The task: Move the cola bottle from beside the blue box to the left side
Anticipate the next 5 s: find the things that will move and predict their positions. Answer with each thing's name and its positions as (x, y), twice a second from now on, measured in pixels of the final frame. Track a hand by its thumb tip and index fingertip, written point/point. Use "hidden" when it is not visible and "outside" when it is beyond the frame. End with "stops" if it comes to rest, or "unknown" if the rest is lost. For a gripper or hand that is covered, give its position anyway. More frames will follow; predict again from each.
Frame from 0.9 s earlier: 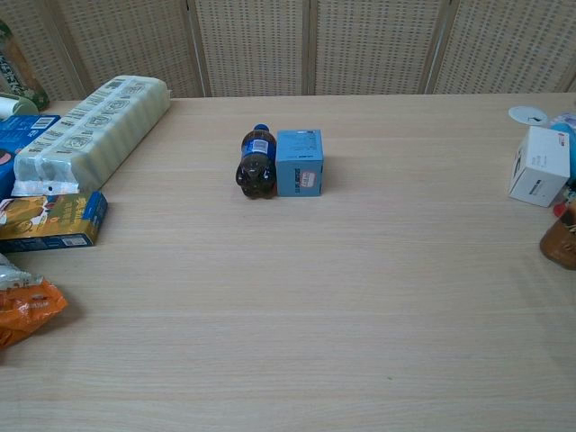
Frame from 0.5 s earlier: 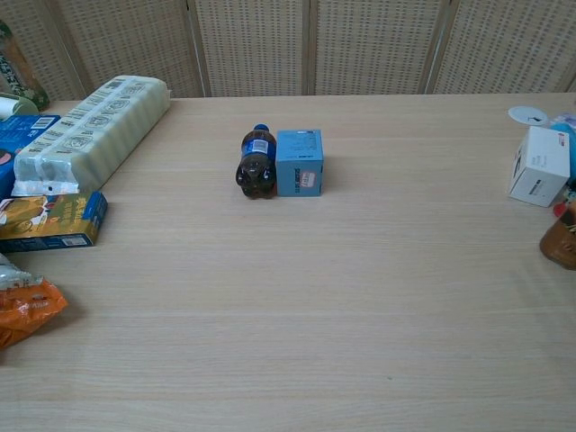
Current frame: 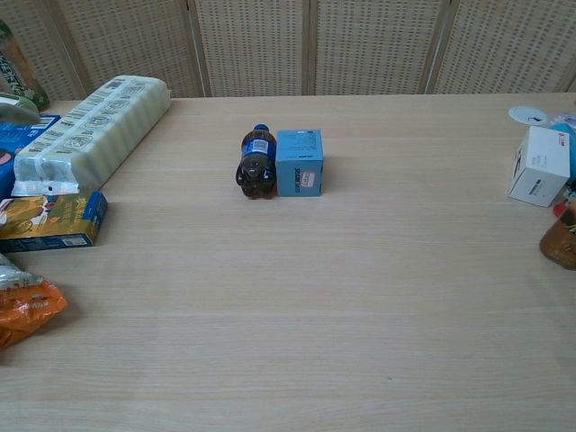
cola bottle with blue label: (257, 162) (257, 162) (257, 162) (261, 162) (244, 172) (199, 186) (164, 197) (156, 203) (155, 199) (151, 166) (148, 40)
robot hand: (0, 203)/(39, 121) (119, 207)/(164, 133) (210, 203)/(253, 136) (244, 202)/(284, 139) (221, 212)/(267, 151) (182, 217)/(235, 155) (145, 221)/(202, 161) (146, 233)/(199, 174) (171, 223)/(194, 196) (173, 185)/(186, 155) (151, 38)/(160, 9)

